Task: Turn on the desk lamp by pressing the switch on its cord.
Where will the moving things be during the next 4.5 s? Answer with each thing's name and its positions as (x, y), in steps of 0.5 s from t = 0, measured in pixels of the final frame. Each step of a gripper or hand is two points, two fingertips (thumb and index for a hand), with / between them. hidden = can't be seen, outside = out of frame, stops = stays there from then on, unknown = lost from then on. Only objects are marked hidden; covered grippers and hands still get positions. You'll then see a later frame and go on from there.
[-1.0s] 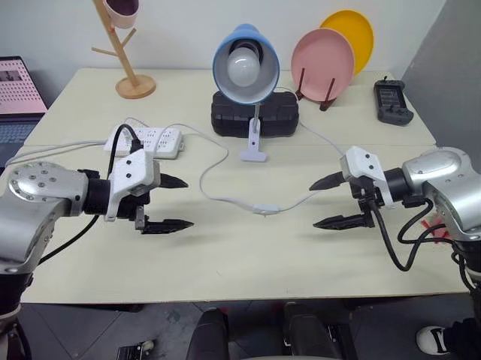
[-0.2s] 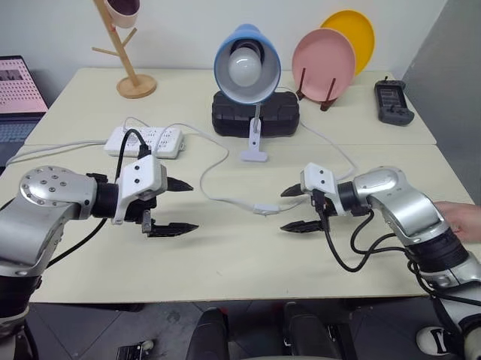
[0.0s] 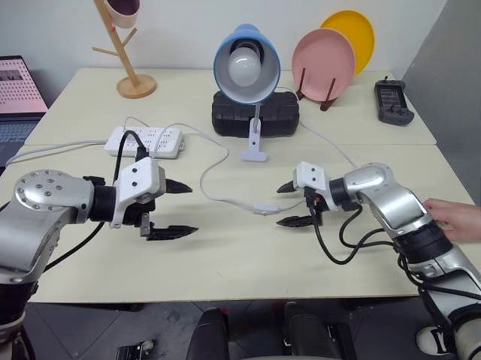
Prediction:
white inline cord switch: (266, 209) (266, 209) (270, 212) (274, 177) (275, 175) (273, 180) (273, 180) (273, 180) (259, 183) (265, 201)
left gripper: (193, 191)/(199, 228) (195, 191)/(201, 229) (194, 193)/(201, 229) (244, 181)/(248, 188) (266, 177)/(269, 178) (274, 180)/(278, 182) (271, 180)/(274, 182) (268, 181)/(272, 182) (218, 206)/(233, 218) (189, 175)/(206, 210)
right gripper: (276, 192)/(276, 223) (268, 201)/(268, 222) (275, 209)/(274, 218) (281, 184)/(278, 189) (282, 185)/(279, 189) (280, 190)/(277, 195) (280, 190)/(277, 195) (280, 190)/(277, 195) (267, 187)/(263, 196) (268, 196)/(269, 209)
human hand: (439, 233)/(423, 204) (439, 232)/(429, 226) outside outside outside outside outside outside outside outside

